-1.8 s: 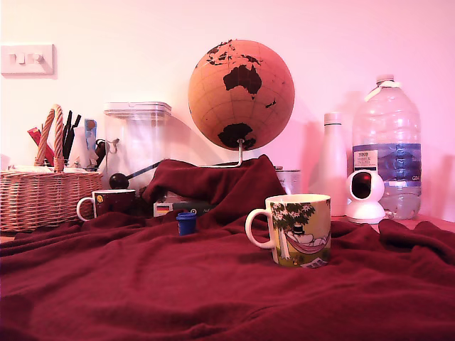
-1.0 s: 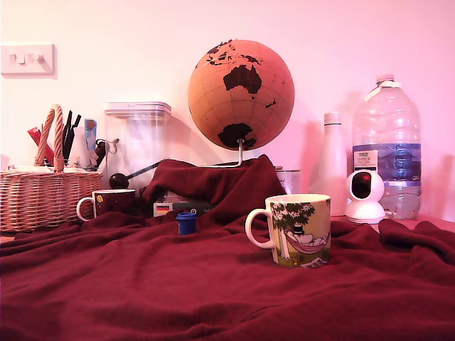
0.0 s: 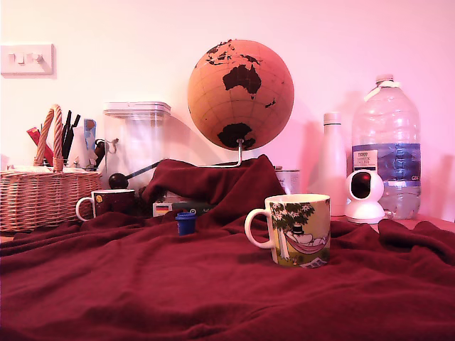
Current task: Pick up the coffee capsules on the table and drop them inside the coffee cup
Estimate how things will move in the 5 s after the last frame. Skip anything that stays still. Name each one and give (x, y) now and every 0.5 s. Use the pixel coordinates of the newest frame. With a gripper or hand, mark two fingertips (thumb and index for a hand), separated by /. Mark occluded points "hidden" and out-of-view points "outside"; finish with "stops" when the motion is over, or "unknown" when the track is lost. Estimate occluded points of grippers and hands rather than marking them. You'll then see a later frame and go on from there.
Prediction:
gripper: outside outside/(20, 100) (8, 154)/(44, 144) (21, 170)/(57, 163) (34, 182)/(69, 177) (41, 203)/(76, 199) (67, 218)/(101, 216) (89, 217)/(121, 215) (118, 217)/(148, 217) (133, 212)/(162, 211) (148, 206)/(176, 206)

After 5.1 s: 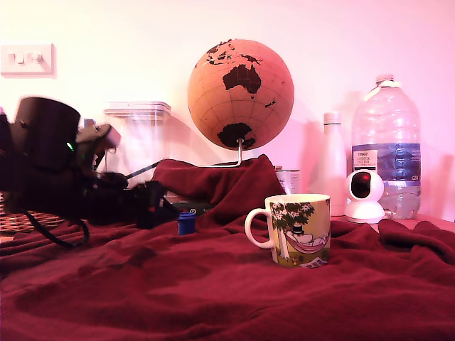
blue coffee capsule: (186, 223) (186, 223) (186, 223) (186, 223) (186, 223) hidden hidden hidden hidden hidden (191, 198)
gripper: (149, 213)/(177, 213) (158, 210)/(185, 210) (160, 211)/(187, 210) (166, 201)/(192, 200) (170, 222)/(197, 222) (179, 217)/(204, 217) (180, 234)/(205, 234) (182, 234)/(203, 234) (188, 230)/(198, 230) (191, 229)/(201, 229) (191, 209)/(201, 208)

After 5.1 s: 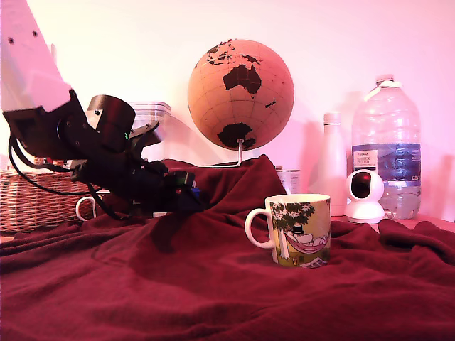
blue coffee capsule: (191, 198) (191, 177) (192, 161) (192, 161) (190, 157) (189, 162) (190, 153) (194, 139) (199, 132) (189, 112) (190, 111)
gripper: (193, 210)/(203, 209) (195, 189)/(204, 188) (194, 171)/(203, 169) (194, 171)/(203, 169) (194, 166)/(204, 165) (194, 169)/(203, 168) (195, 154)/(203, 151) (204, 153)/(213, 150) (205, 142)/(214, 138) (193, 143)/(203, 138) (200, 129)/(211, 122)

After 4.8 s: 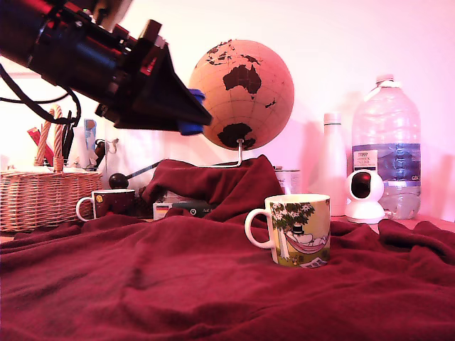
blue coffee capsule: (189, 112) (192, 108) (205, 108) (229, 111) (249, 122) (267, 139) (284, 156) (288, 176) (289, 180) (290, 183) hidden
gripper: (197, 127)/(207, 121) (201, 129)/(211, 122) (213, 99)/(225, 93) (235, 127)/(248, 122) (258, 142)/(271, 137) (290, 165)/(303, 160) (293, 172)/(306, 169) (291, 194)/(304, 192) (292, 195)/(306, 192) (294, 194)/(308, 191) (283, 196)/(322, 188)

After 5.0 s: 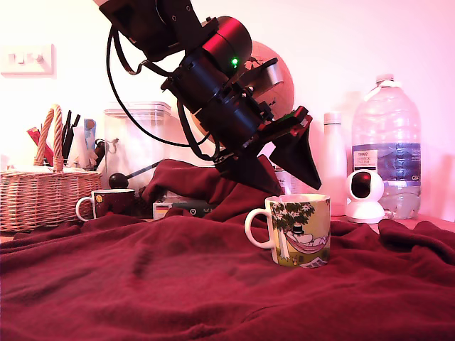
white coffee capsule: hidden hidden hidden hidden (292, 242) (292, 256) stops
human hand: outside outside outside outside (313, 240)/(284, 229) (335, 232)/(283, 224) outside outside outside outside outside
gripper: (283, 196)/(322, 188) (286, 197)/(314, 192) (281, 132)/(283, 131) (235, 116)/(236, 116) (201, 146)/(201, 146) (135, 156)/(135, 156) (114, 159)/(114, 159) (121, 151)/(121, 151) (135, 170)/(136, 170) (168, 166)/(169, 166) (191, 172)/(208, 162)

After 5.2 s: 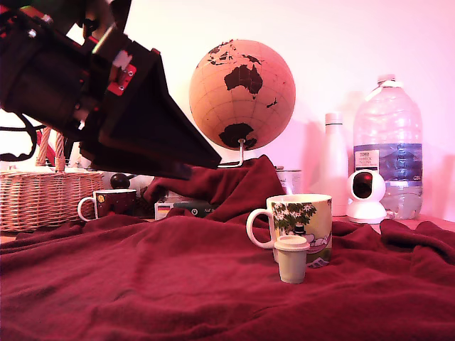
gripper: (189, 175)/(215, 162) (197, 140)/(225, 128) (183, 153)/(211, 145) (170, 175)/(198, 169) (171, 197)/(199, 194) (187, 227)/(218, 226) (227, 245)/(261, 246) (254, 242)/(289, 244) (273, 251)/(310, 253) (285, 267)/(323, 271) (289, 272)/(326, 276)

